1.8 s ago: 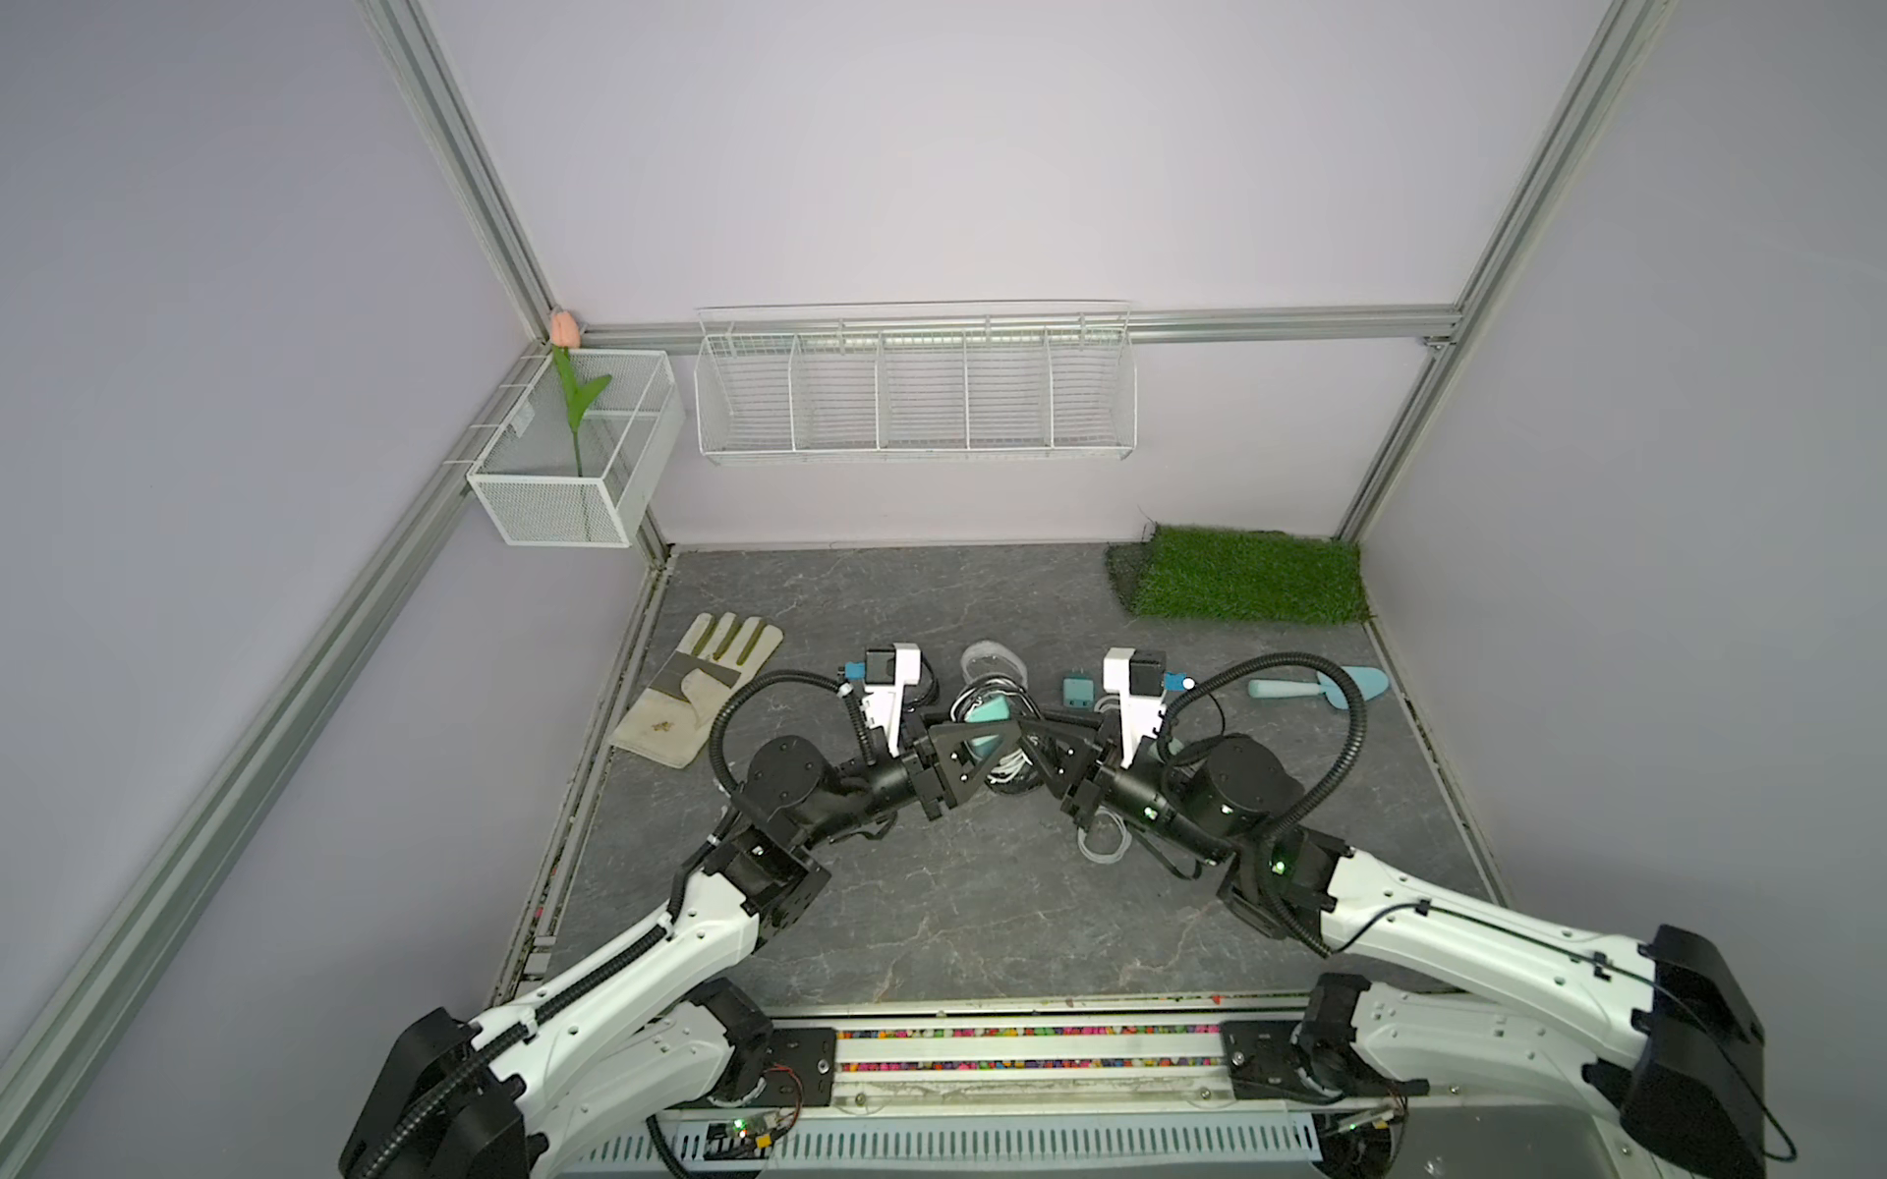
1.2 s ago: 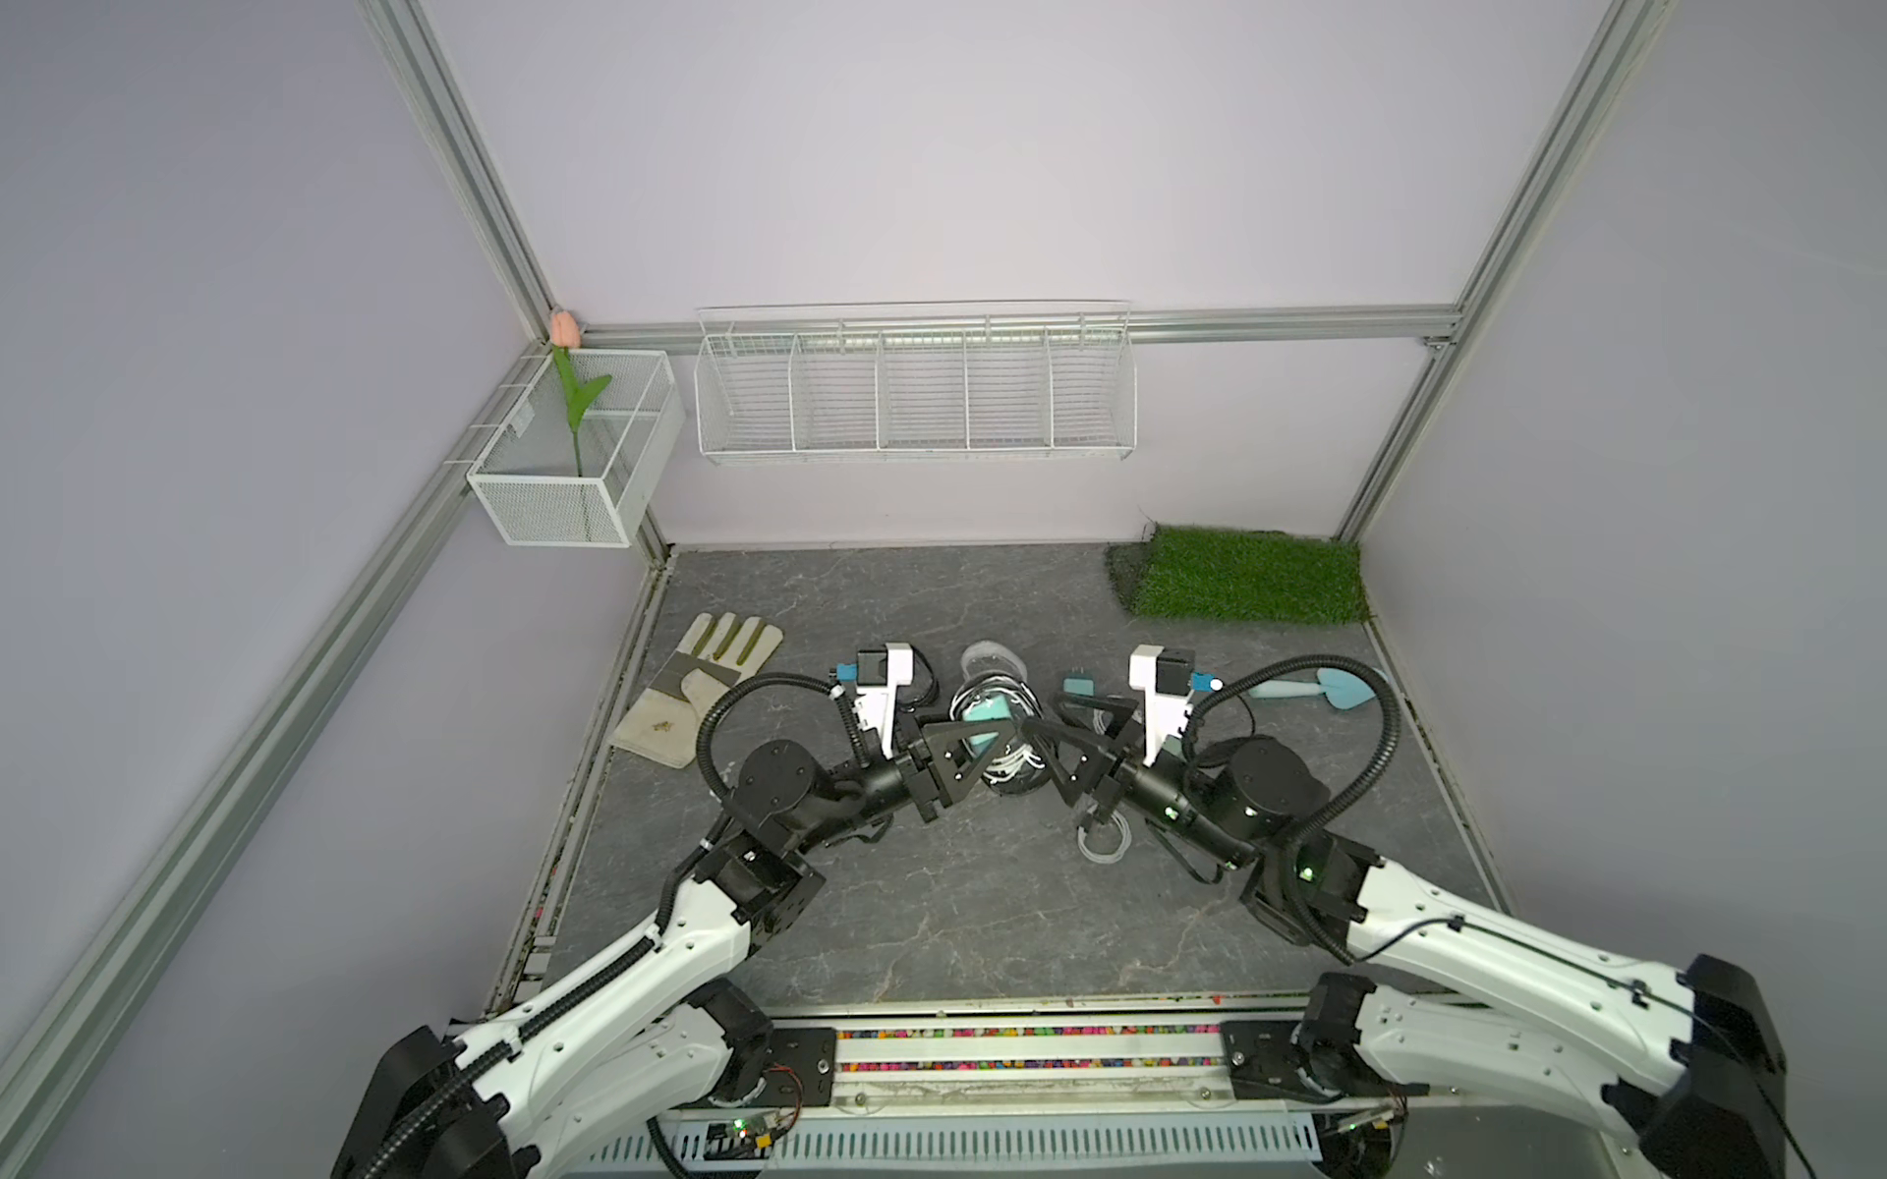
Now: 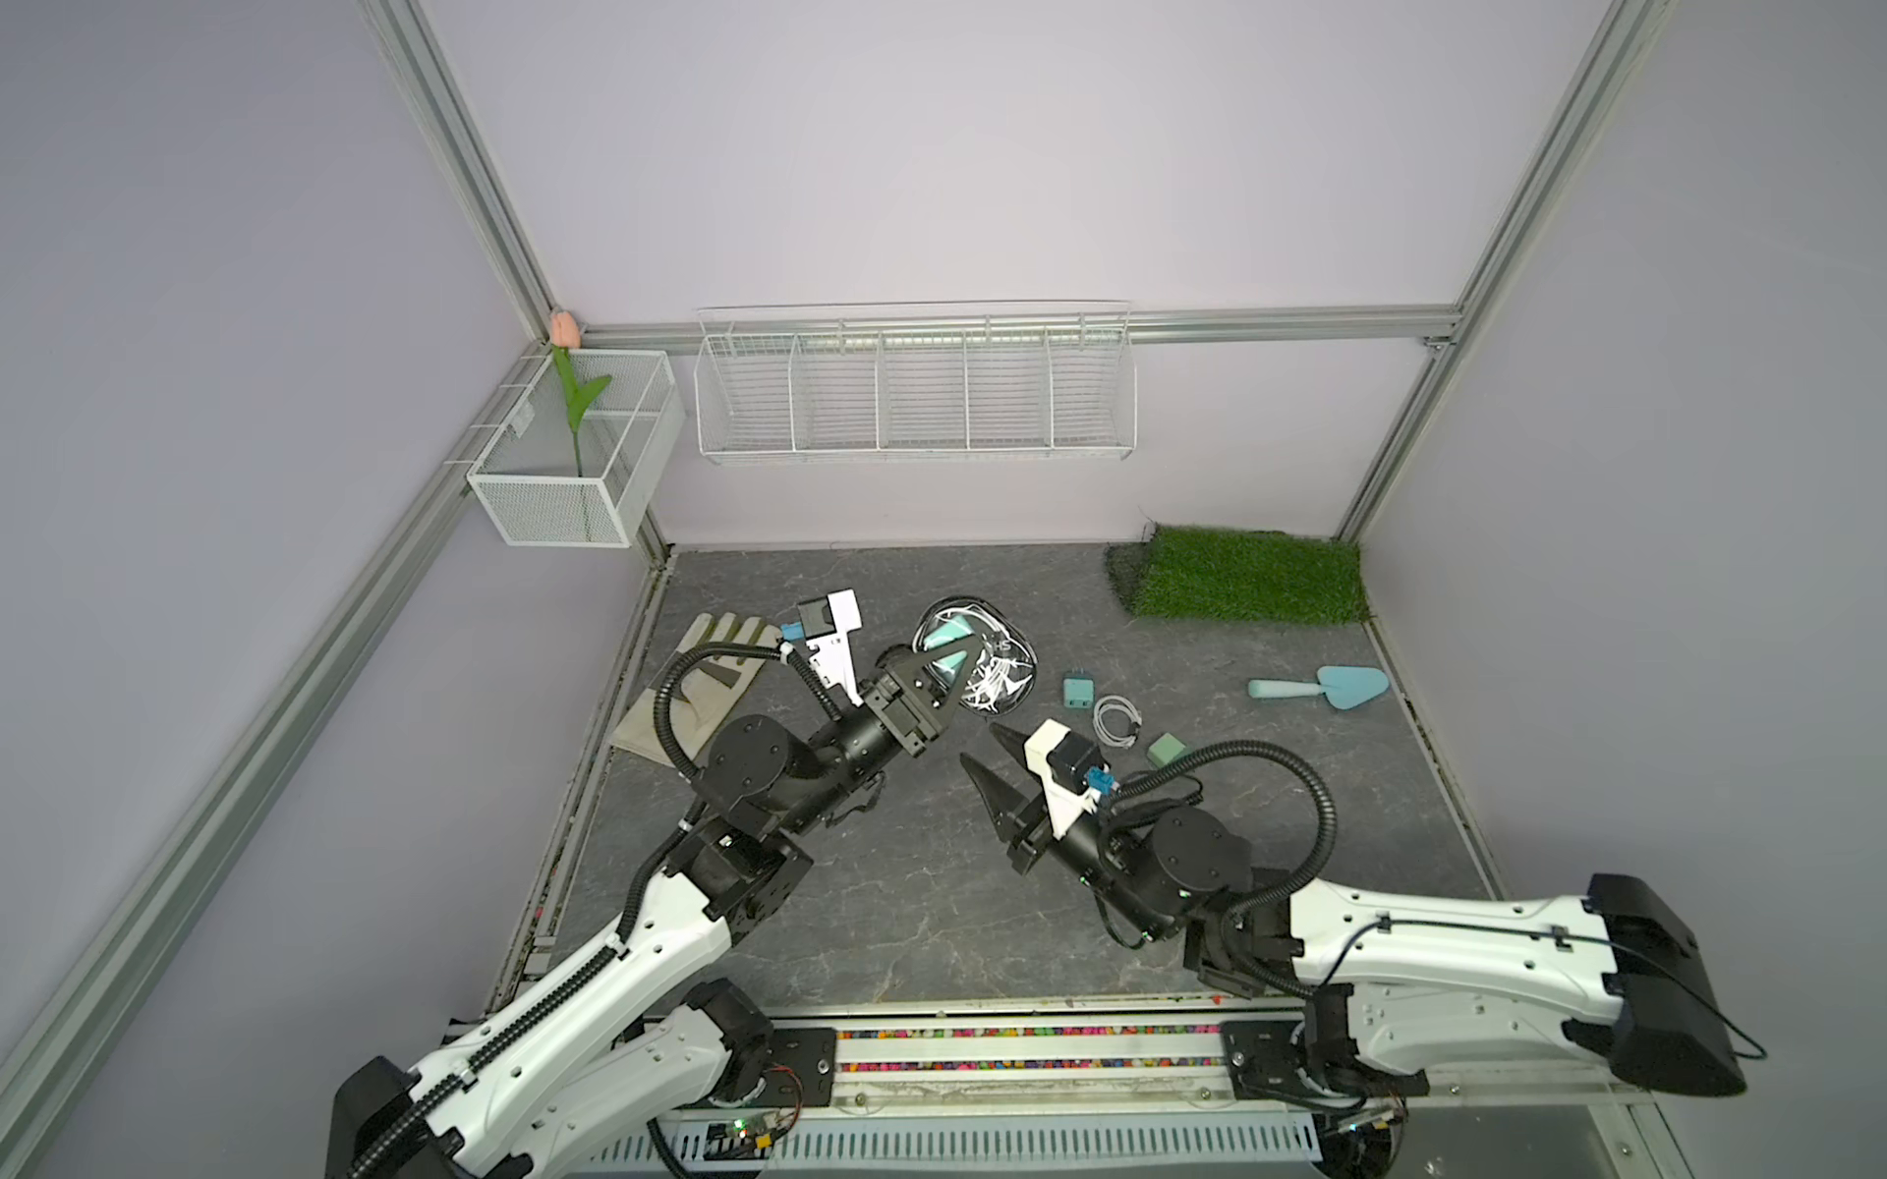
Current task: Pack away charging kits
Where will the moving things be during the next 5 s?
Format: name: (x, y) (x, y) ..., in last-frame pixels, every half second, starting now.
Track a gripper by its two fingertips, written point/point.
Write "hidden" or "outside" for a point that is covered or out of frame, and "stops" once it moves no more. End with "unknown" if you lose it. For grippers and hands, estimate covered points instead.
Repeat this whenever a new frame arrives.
clear black-rimmed pouch with teal charger and cable: (973, 654) (970, 651) (967, 648) (964, 651) (965, 673) (992, 699) (1005, 722) (1014, 733) (1016, 738) (1026, 751) (1042, 759)
left gripper: (970, 640)/(979, 654) (970, 637)/(976, 651) (967, 634)/(973, 648) (962, 639)/(967, 652) (969, 661)/(975, 676) (1004, 691)/(1007, 706) (1017, 725)/(1017, 737) (1023, 739)/(1020, 751) (1024, 744)/(1021, 756) (1034, 757)/(1031, 768) (1053, 766)/(1049, 777)
right gripper: (961, 758)/(994, 725) (967, 728)/(985, 713) (964, 713)/(976, 707) (974, 711)/(983, 705) (1008, 715)/(1017, 709) (1045, 728)/(1054, 722) (1056, 731)/(1061, 725) (1044, 737)/(1050, 728) (1056, 721)/(1061, 712) stops

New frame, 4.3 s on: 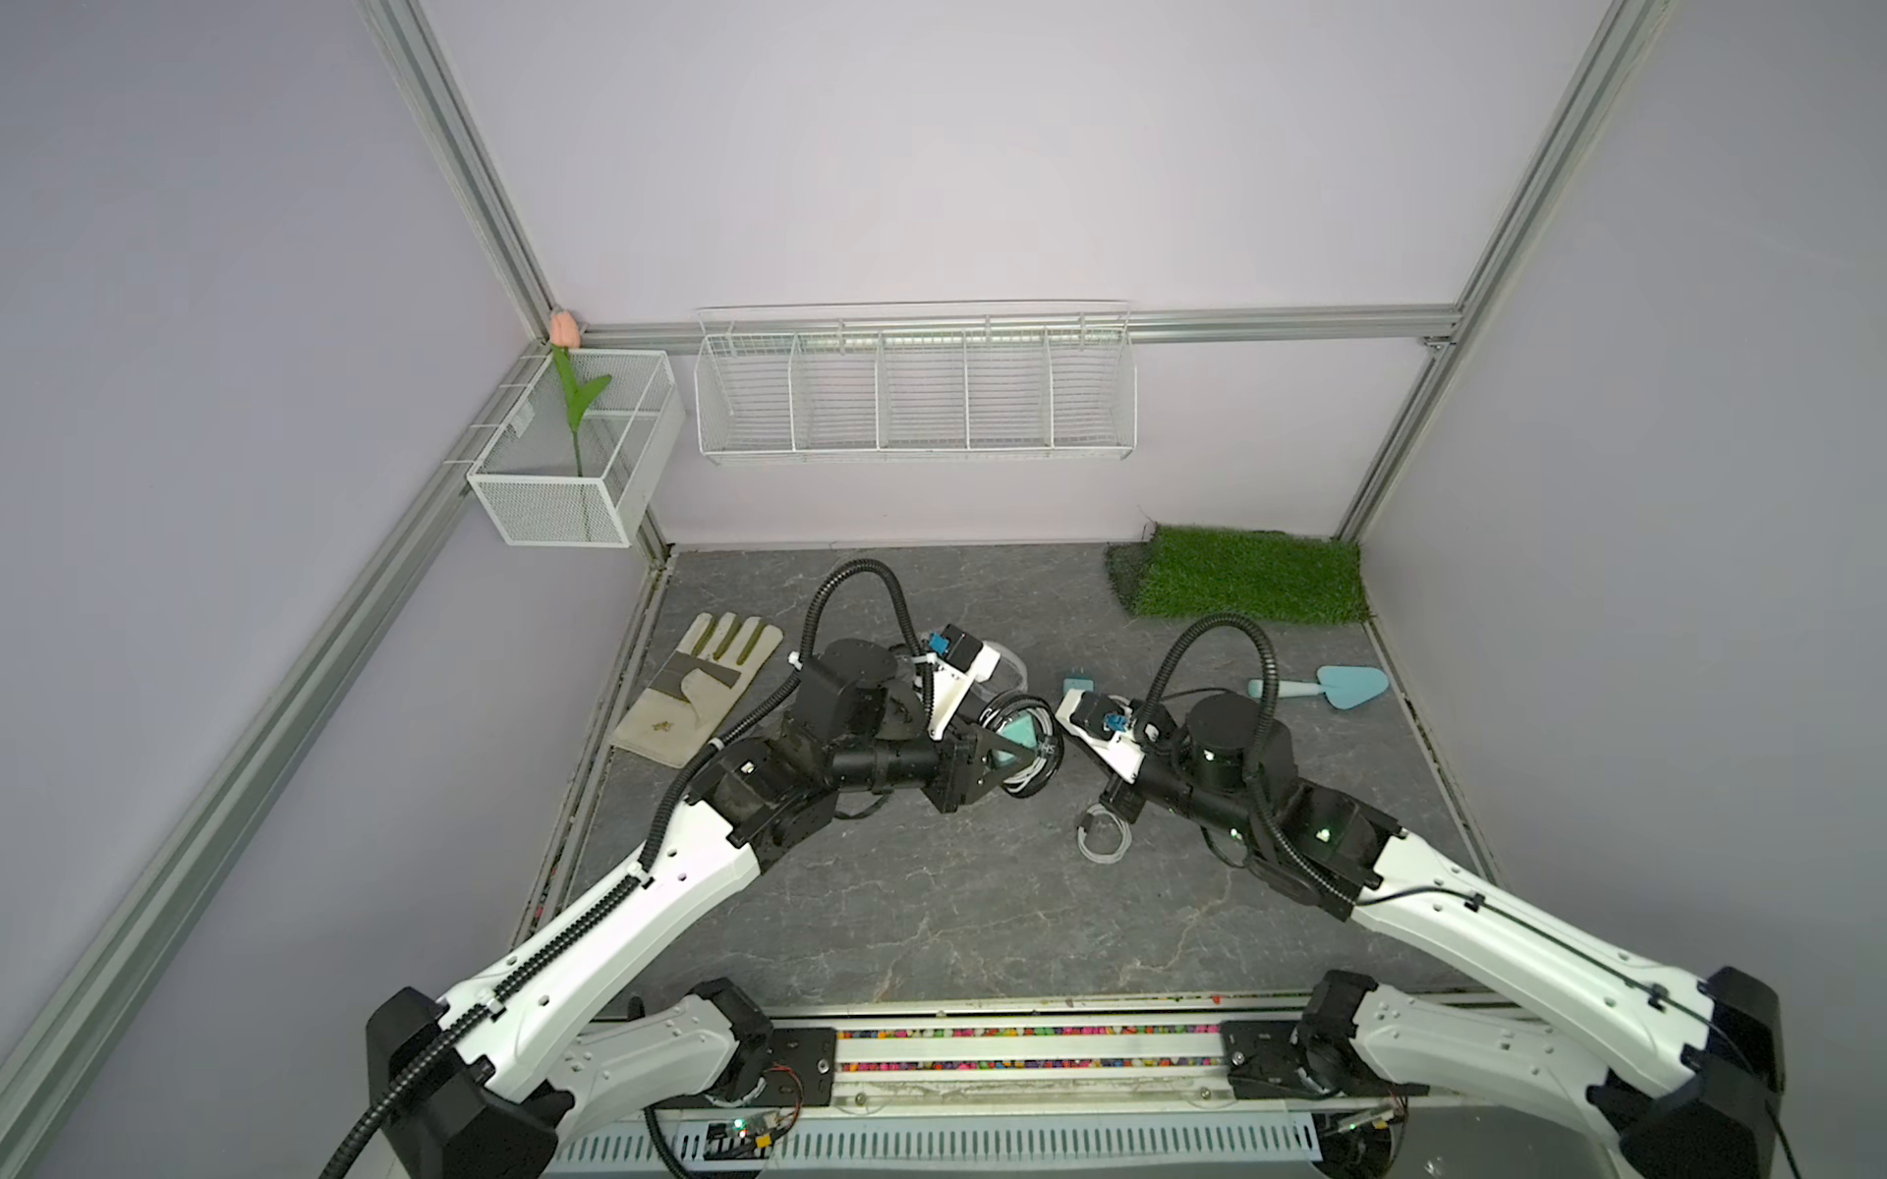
clear black-rimmed pouch with teal charger and cable: (1020, 746) (1038, 760) (1050, 756) (1053, 737) (1053, 715) (1053, 693) (1056, 673) (1055, 659) (1045, 671) (1051, 702) (1048, 740)
left gripper: (1026, 752)/(1023, 763) (1050, 766)/(1047, 778) (1059, 764)/(1054, 776) (1063, 752)/(1059, 763) (1065, 737)/(1063, 749) (1067, 722)/(1067, 734) (1069, 701)/(1071, 713) (1068, 682)/(1071, 694) (1060, 680)/(1062, 691) (1062, 708)/(1062, 720) (1058, 747)/(1057, 759)
right gripper: (1056, 719)/(1061, 710) (1058, 719)/(1064, 710) (1066, 709)/(1072, 701) (1074, 698)/(1081, 689) (1082, 687)/(1090, 678) (1091, 675)/(1100, 666) (1096, 672)/(1105, 663) (1096, 670)/(1105, 661) (1085, 677)/(1094, 668) (1095, 693)/(1104, 684) (1089, 715)/(1096, 706)

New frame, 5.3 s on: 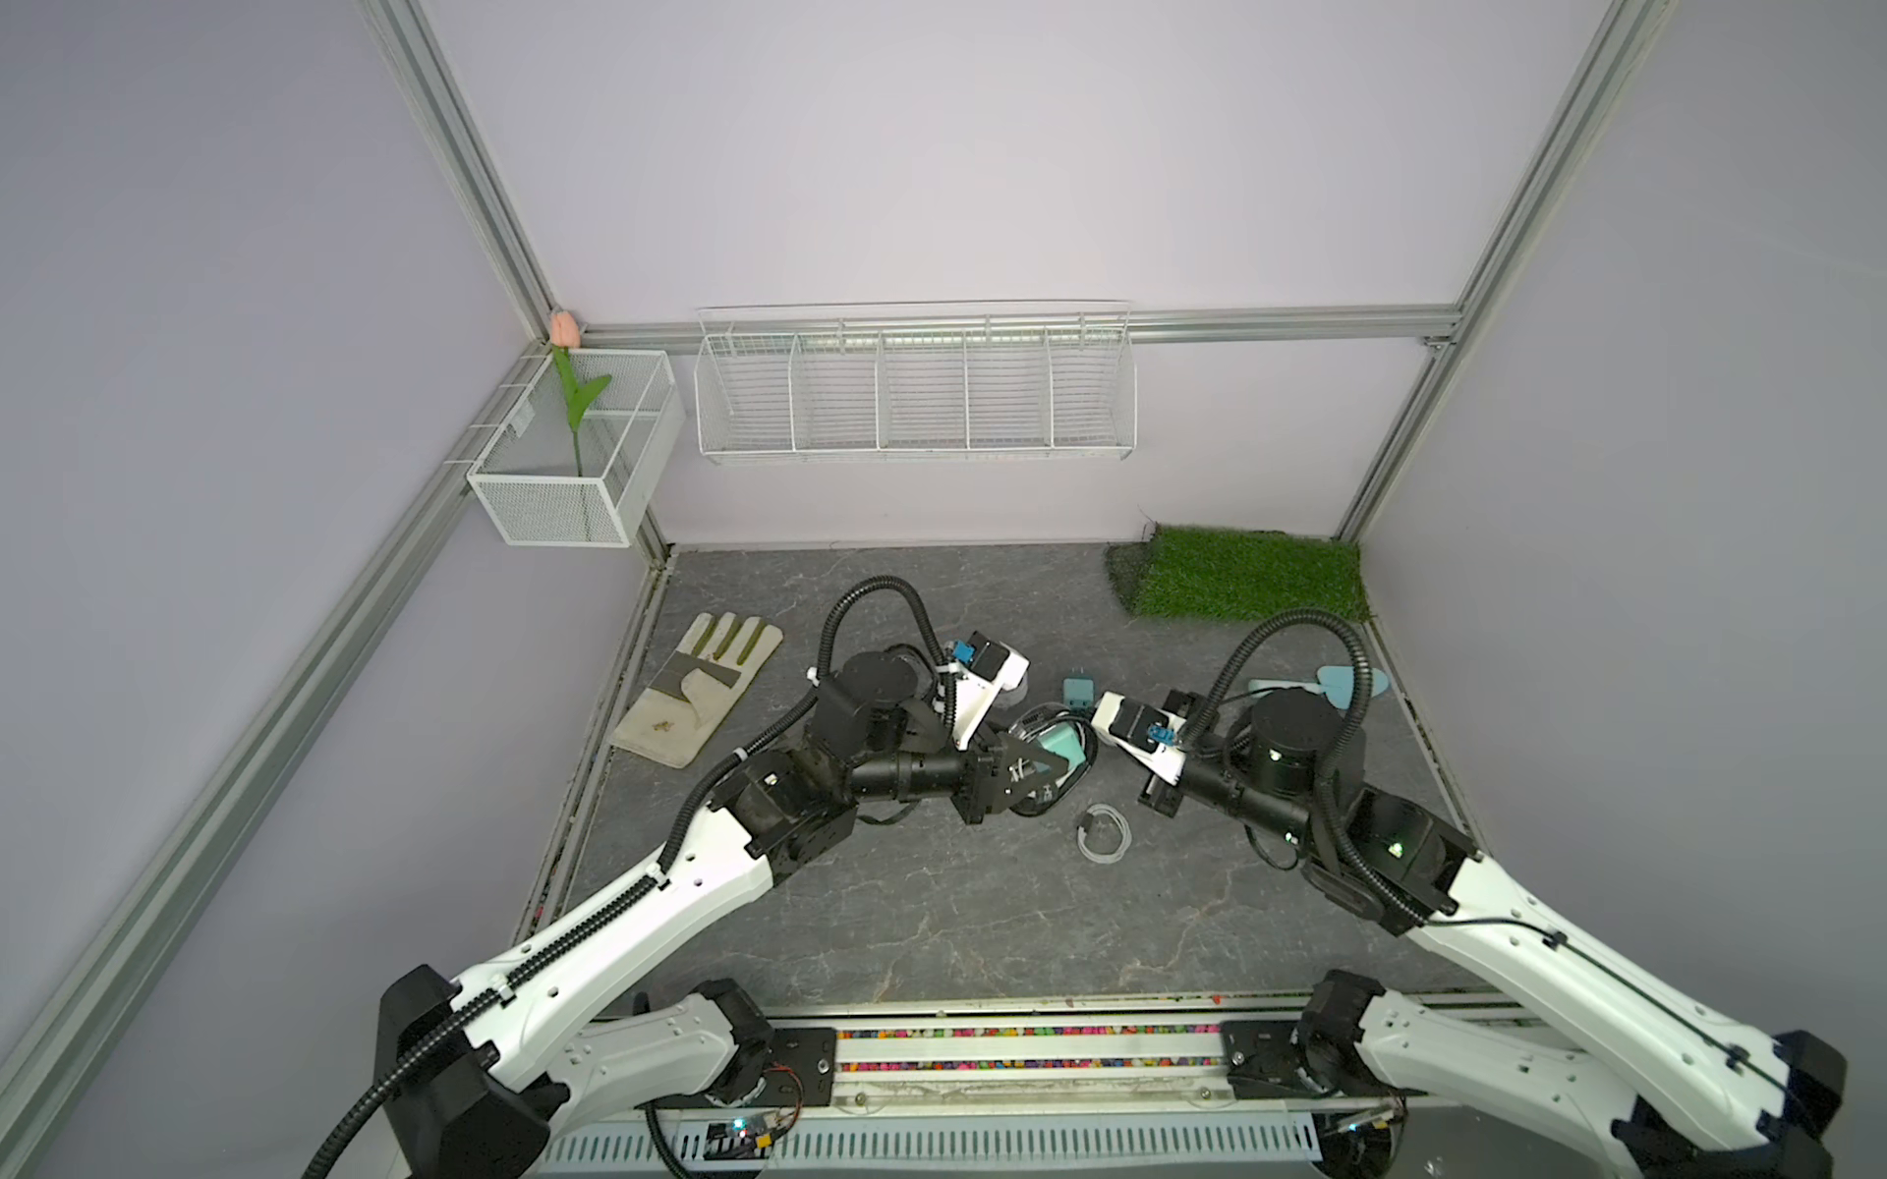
clear black-rimmed pouch with teal charger and cable: (1050, 755) (1058, 758) (1058, 747) (1058, 737) (1060, 702) (1062, 645) (1054, 631) (1048, 615) (1038, 619) (1029, 666) (1045, 694)
left gripper: (1061, 763)/(1058, 775) (1067, 772)/(1061, 784) (1064, 765)/(1057, 776) (1060, 759)/(1052, 768) (1056, 741)/(1044, 758) (1054, 695)/(1042, 724) (1064, 640)/(1067, 658) (1058, 638)/(1061, 653) (1056, 634)/(1058, 648) (1047, 681)/(1047, 693) (1058, 703)/(1053, 714)
right gripper: (1085, 722)/(1091, 713) (1082, 722)/(1085, 713) (1081, 712)/(1084, 702) (1080, 702)/(1083, 691) (1084, 671)/(1088, 660) (1092, 622)/(1098, 613) (1092, 609)/(1099, 600) (1092, 589)/(1101, 581) (1079, 589)/(1088, 581) (1053, 643)/(1056, 634) (1056, 663)/(1058, 654)

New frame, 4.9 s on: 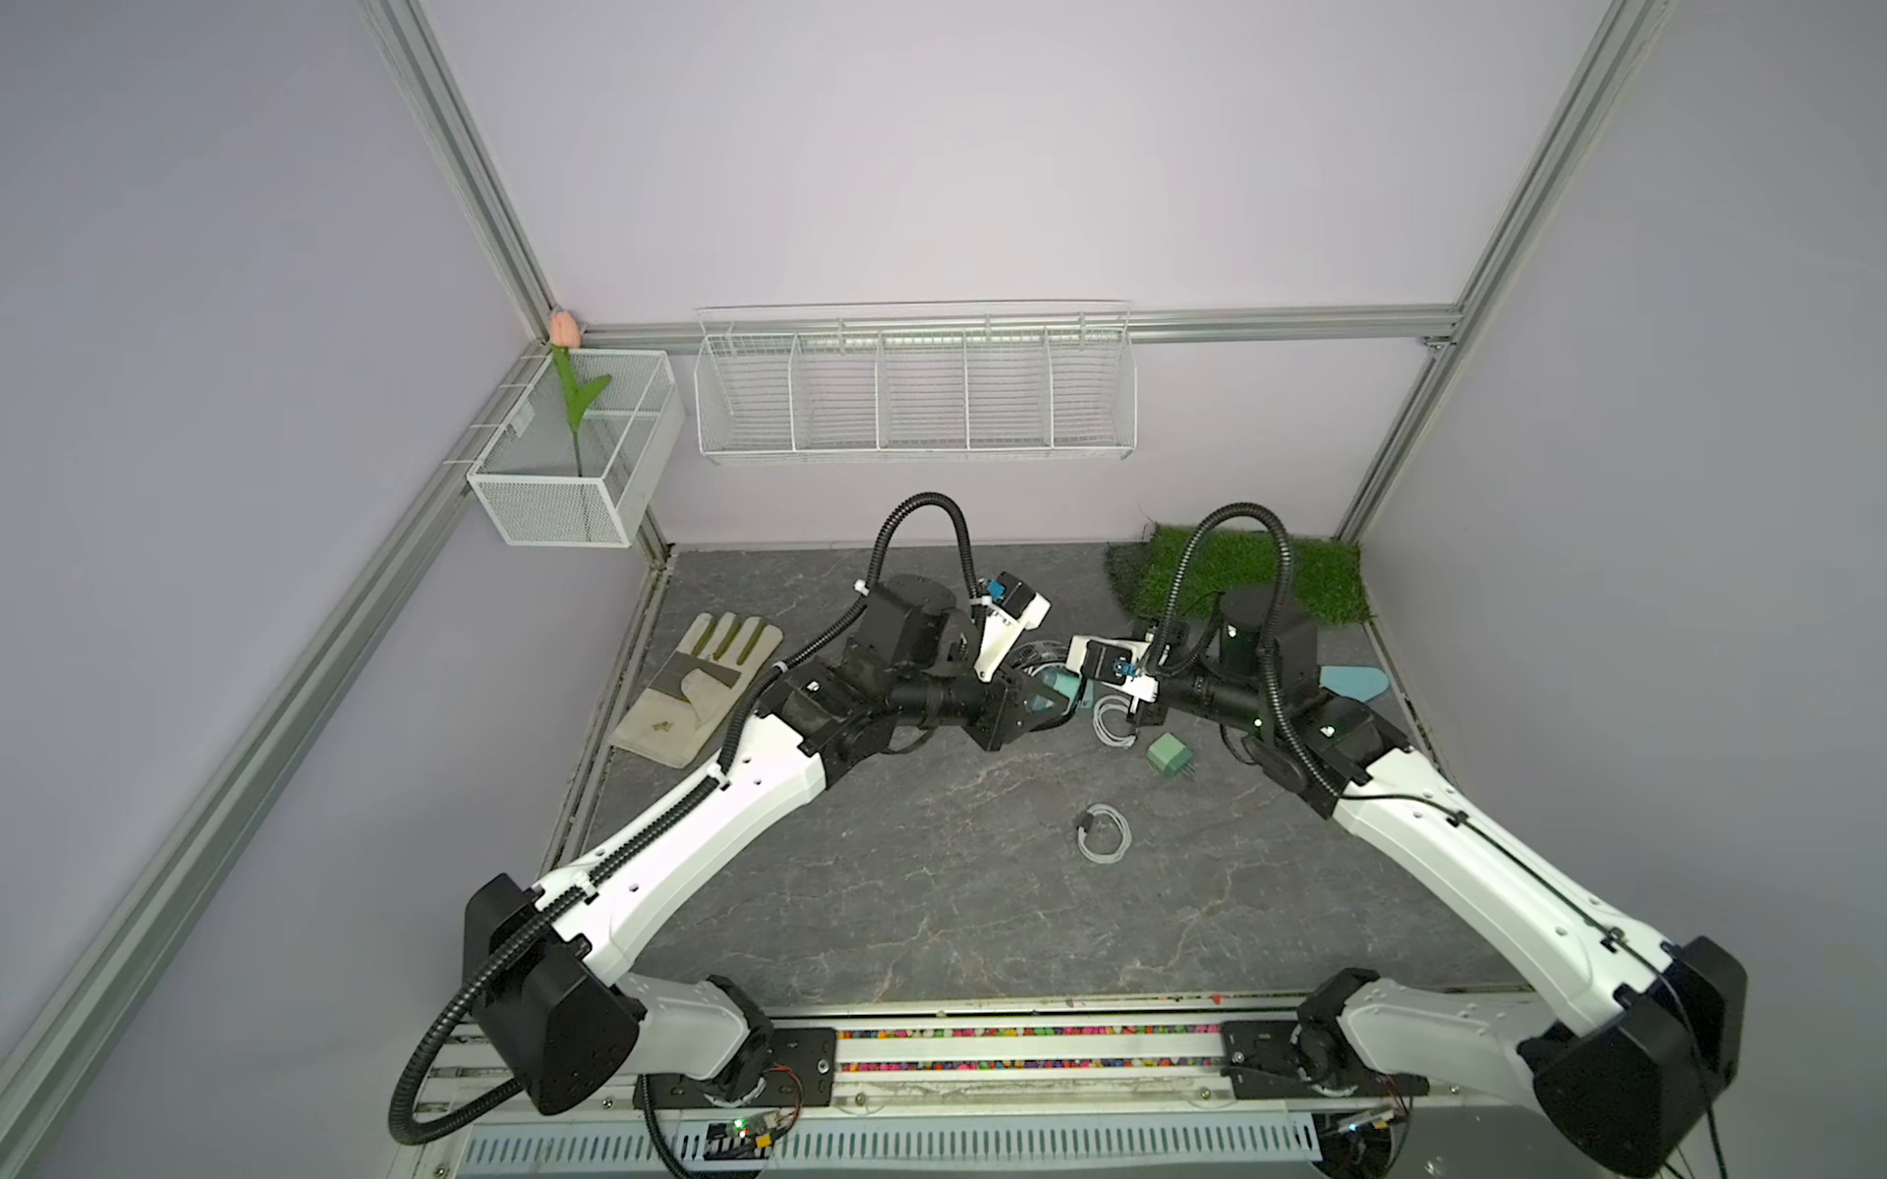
clear black-rimmed pouch with teal charger and cable: (1044, 693) (1050, 699) (1053, 725) (961, 714) (869, 702) (810, 704) (807, 716) (805, 716) hidden hidden hidden
left gripper: (1058, 702)/(1053, 713) (1058, 707)/(1053, 719) (1058, 740)/(1053, 752) (962, 723)/(964, 732) (866, 706)/(876, 713) (803, 700)/(814, 710) (794, 697)/(790, 722) (812, 698)/(806, 723) (889, 679)/(902, 685) (927, 674)/(949, 671) (929, 675)/(948, 674)
right gripper: (1056, 663)/(1058, 654) (1056, 663)/(1058, 651) (1064, 640)/(1085, 584) (1078, 670)/(1086, 618) (1092, 701)/(1087, 652) (1097, 723)/(1083, 676) (1086, 726)/(1072, 682) (1081, 732)/(1070, 688) (1088, 740)/(1085, 696) stops

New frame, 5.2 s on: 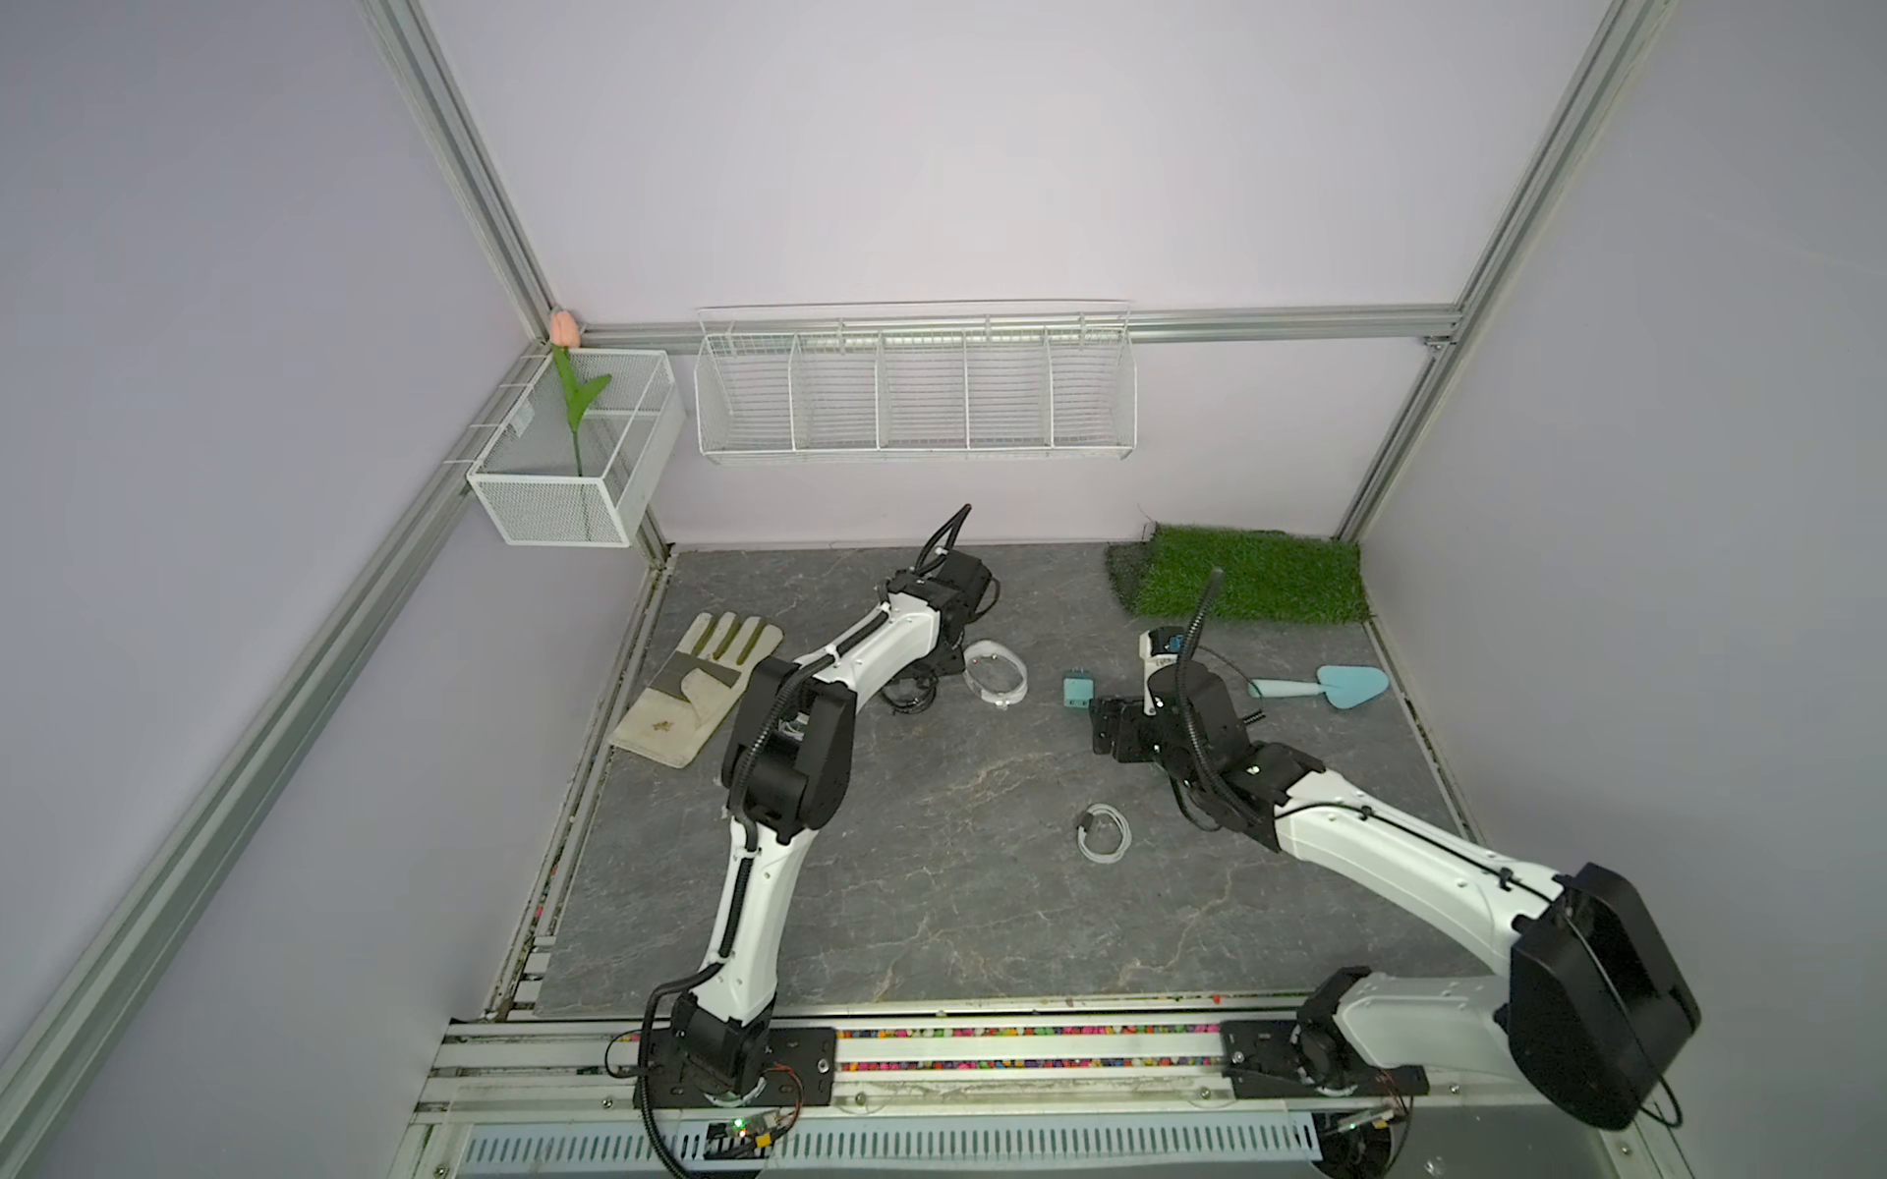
clear black-rimmed pouch: (905, 678) (899, 681) (923, 702) (952, 740) (964, 761) (974, 778) (982, 776) (988, 775) (992, 776) (996, 779) (1005, 784)
coiled white cable: (1103, 834) (1103, 834) (1103, 834) (1103, 834) (1103, 834) (1103, 833) (1103, 829) (1096, 818) (1060, 796) (1029, 795) (1029, 793)
left gripper: (929, 675)/(947, 675) (926, 681)/(938, 681) (932, 702)/(943, 702) (955, 740)/(967, 740) (963, 764)/(975, 764) (970, 784)/(982, 784) (970, 782)/(982, 782) (970, 781)/(982, 781) (970, 781)/(982, 781) (973, 783)/(984, 782) (988, 790)/(997, 784)
right gripper: (1091, 749)/(1091, 704) (1091, 749)/(1091, 704) (1085, 758)/(1082, 716) (1088, 775)/(1088, 734) (1093, 818)/(1091, 783) (1097, 850)/(1094, 822) (1100, 841)/(1097, 819) (1098, 829)/(1095, 812) (1063, 811)/(1063, 796) (1027, 804)/(1027, 789) (1032, 802)/(1032, 787)

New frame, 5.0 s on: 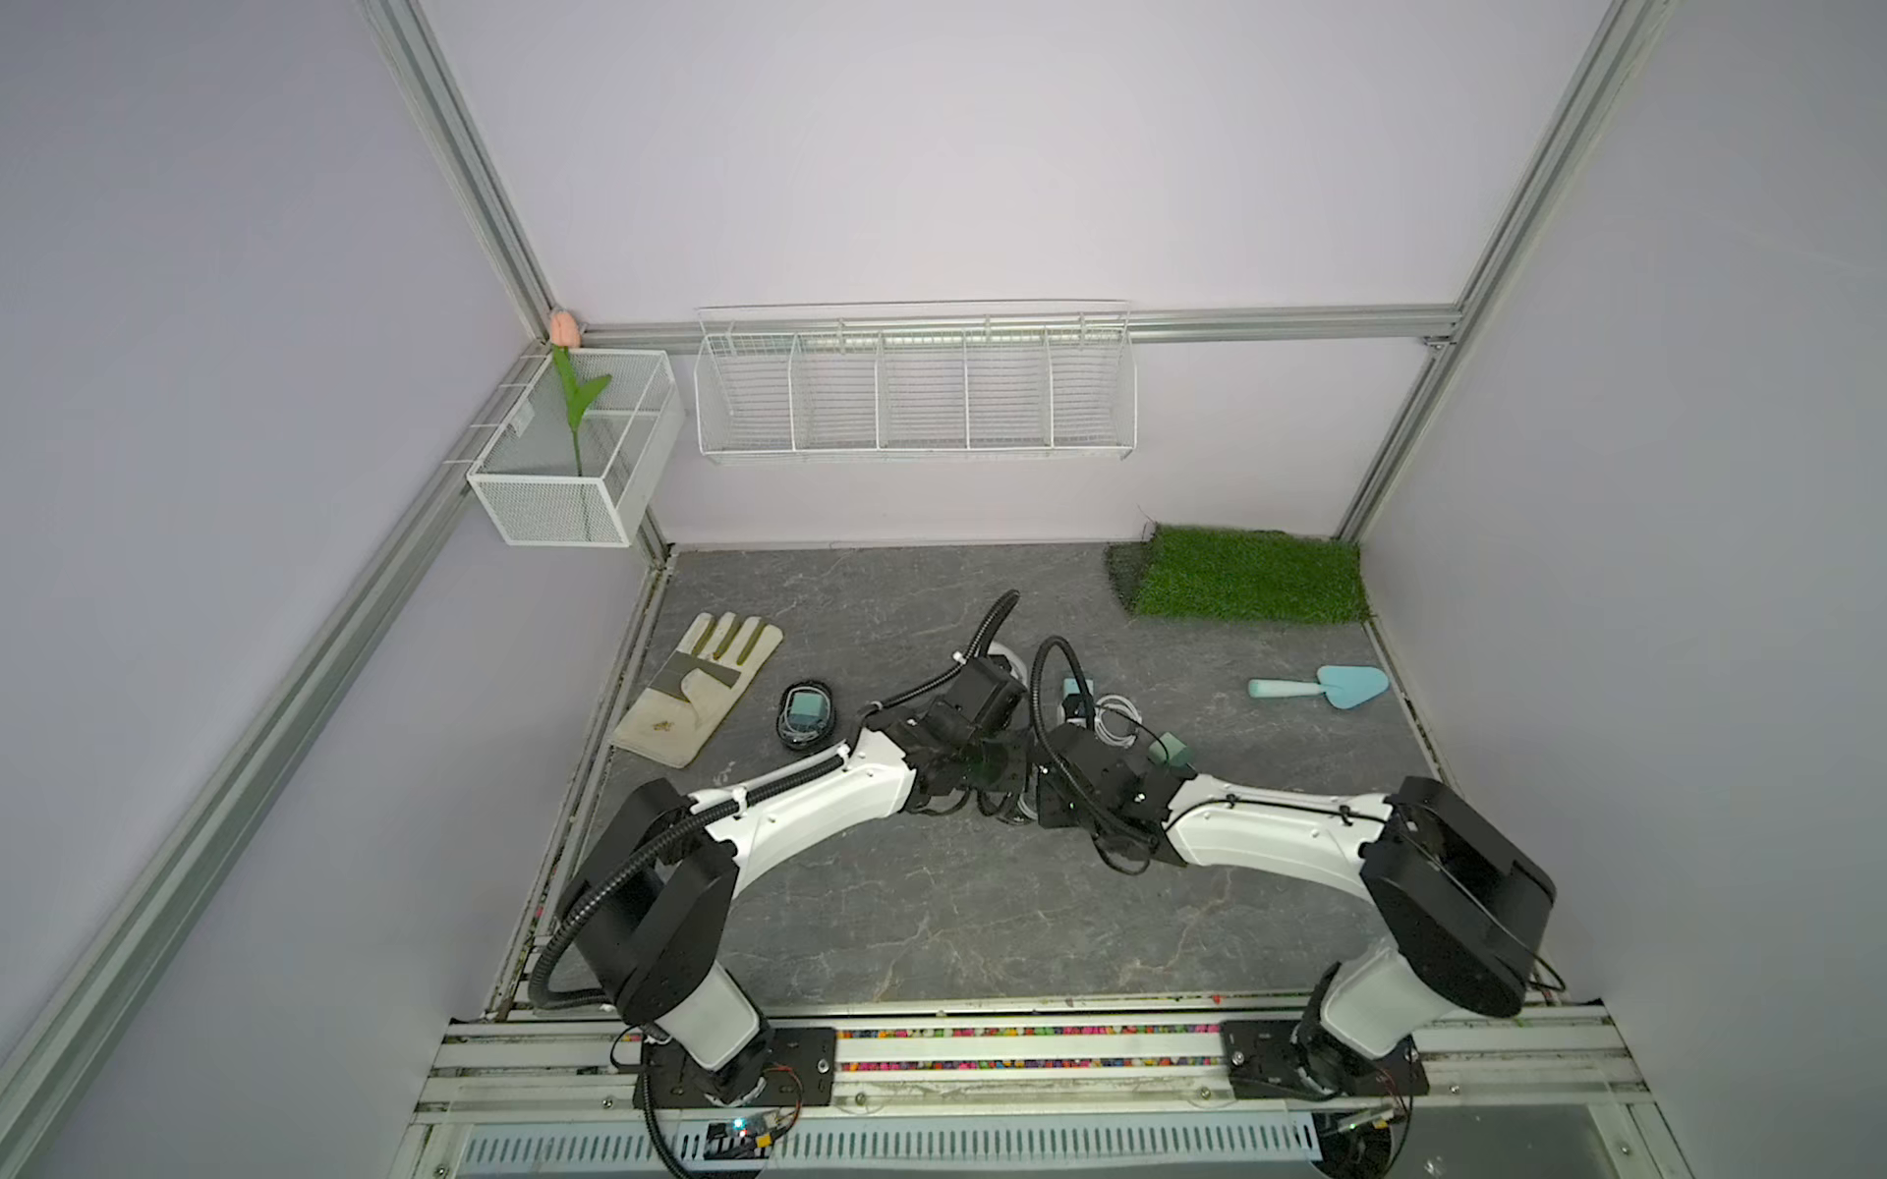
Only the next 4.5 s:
coiled white cable: (1029, 793) (1023, 790) (1023, 790) (1021, 790) (1017, 790) (1011, 790) (998, 790) stops
right gripper: (1032, 802)/(1032, 787) (1029, 793)/(1029, 778) (1023, 793)/(1023, 778) (1021, 795)/(1021, 778) (1027, 801)/(1027, 773) (1060, 795)/(1060, 758) (1123, 774)/(1125, 733) (1141, 768)/(1146, 727) stops

